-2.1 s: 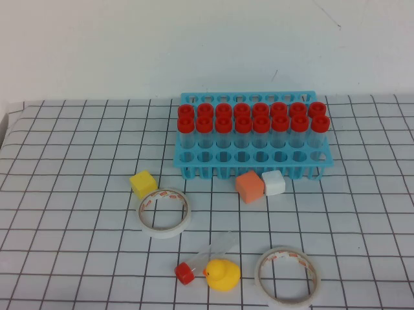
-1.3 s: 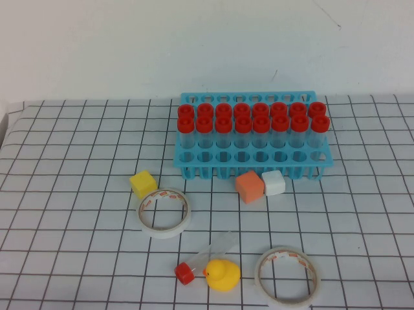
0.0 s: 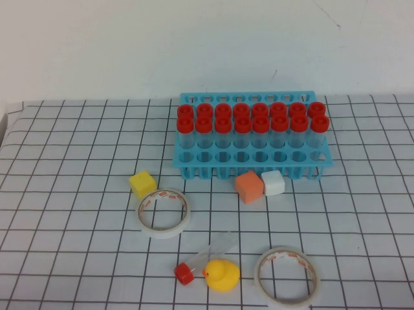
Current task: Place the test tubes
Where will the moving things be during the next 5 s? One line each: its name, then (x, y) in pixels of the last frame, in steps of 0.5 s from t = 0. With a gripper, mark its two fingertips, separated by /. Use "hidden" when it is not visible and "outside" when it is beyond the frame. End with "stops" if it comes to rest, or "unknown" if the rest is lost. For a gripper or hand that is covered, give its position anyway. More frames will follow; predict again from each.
left gripper: outside (17, 238)/(20, 246) (115, 234)/(116, 240) (180, 258)/(185, 259) (193, 266)/(200, 265) (189, 269)/(197, 267) (205, 266)/(214, 262) (218, 236)/(237, 239) (225, 243)/(250, 260) (226, 247)/(251, 263) (227, 250)/(252, 265)

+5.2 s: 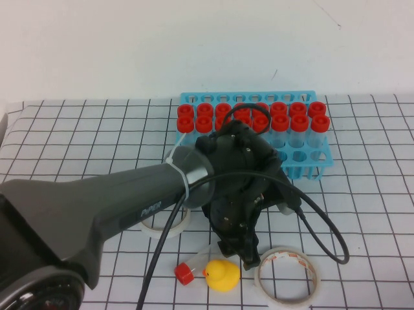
clear test tube with red cap: (206, 258) (199, 214) (187, 198) (180, 207) (168, 166) (179, 170) (186, 178) (190, 190) (182, 178) (168, 157) (164, 156)
left gripper: (227, 251)/(252, 265) (226, 206)/(255, 224) (209, 174)/(240, 180) (176, 168)/(201, 180) (130, 120)/(144, 133) (138, 137)/(146, 158) (152, 164)/(164, 190) (166, 195)/(185, 217) (161, 189)/(183, 209) (149, 171)/(174, 189) (148, 172)/(174, 188)
right gripper: outside outside outside outside (408, 242)/(400, 260) (399, 230)/(392, 248) (392, 222)/(386, 240) (393, 197)/(385, 220) (298, 154)/(287, 187) (190, 115)/(179, 159) (158, 115)/(149, 166)

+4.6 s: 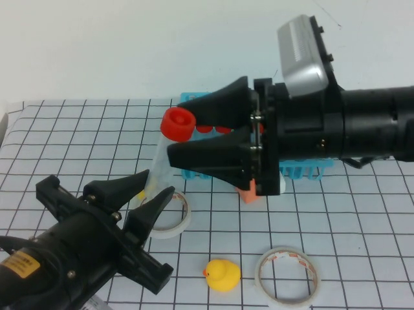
clear test tube with red cap: (166, 156) (163, 156) (161, 157) (161, 155) (160, 150) (160, 150) (160, 151) (160, 154) (161, 153) (162, 153) (171, 140)
left gripper: (148, 171)/(174, 189) (148, 172)/(173, 188) (147, 171)/(174, 187) (146, 168)/(173, 184) (145, 163)/(171, 180) (145, 163)/(171, 180) (145, 164)/(171, 181) (145, 168)/(172, 185) (145, 171)/(176, 190) (146, 174)/(180, 194) (138, 161)/(177, 184)
right gripper: (179, 107)/(168, 154) (153, 117)/(144, 169) (148, 116)/(142, 146) (149, 113)/(143, 144) (148, 109)/(142, 140) (148, 109)/(142, 140) (148, 110)/(142, 141) (148, 114)/(142, 144) (148, 113)/(142, 143) (149, 112)/(142, 142) (160, 101)/(150, 128)

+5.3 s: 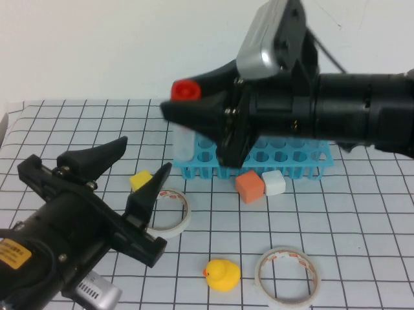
clear test tube with red cap: (184, 121) (248, 44) (250, 43) (255, 37) (263, 30) (294, 32) (318, 68) (320, 84) (305, 98) (275, 126) (238, 139)
left gripper: (125, 139)/(170, 165) (190, 236)/(195, 261) (190, 229)/(191, 238) (194, 226)/(197, 235) (201, 225)/(206, 233) (204, 225)/(210, 232) (205, 225)/(210, 232) outside outside outside outside
right gripper: (176, 86)/(162, 108) (243, 8)/(224, 27) (245, 6)/(226, 25) (250, 4)/(232, 18) (256, 1)/(238, 10) outside (320, 26)/(297, 45) (326, 41)/(301, 61) (310, 57)/(287, 77) (275, 89)/(255, 107) (231, 109)/(216, 122)

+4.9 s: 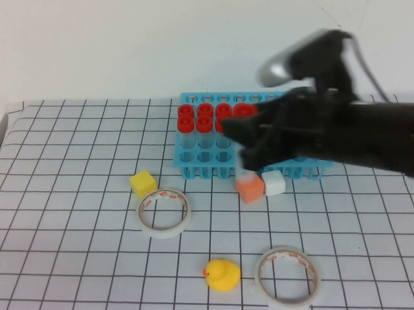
clear test tube with red cap: (245, 142) (208, 127) (185, 129) (184, 131) (184, 131) (182, 131) (184, 138) (184, 137) (185, 139) (186, 142) (186, 145)
right gripper: (238, 110)/(223, 125) (204, 101)/(190, 110) (181, 104)/(167, 113) (179, 107)/(166, 115) (179, 107)/(166, 114) (176, 107)/(162, 114) (176, 115)/(162, 123) (175, 114)/(162, 122) (179, 117)/(166, 125) (181, 120)/(168, 128) (185, 120)/(172, 130)

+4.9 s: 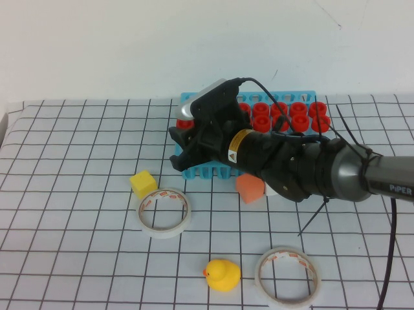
right gripper: (182, 123)/(169, 130) (193, 109)/(182, 128) (199, 101)/(189, 127) outside outside outside outside outside outside outside outside

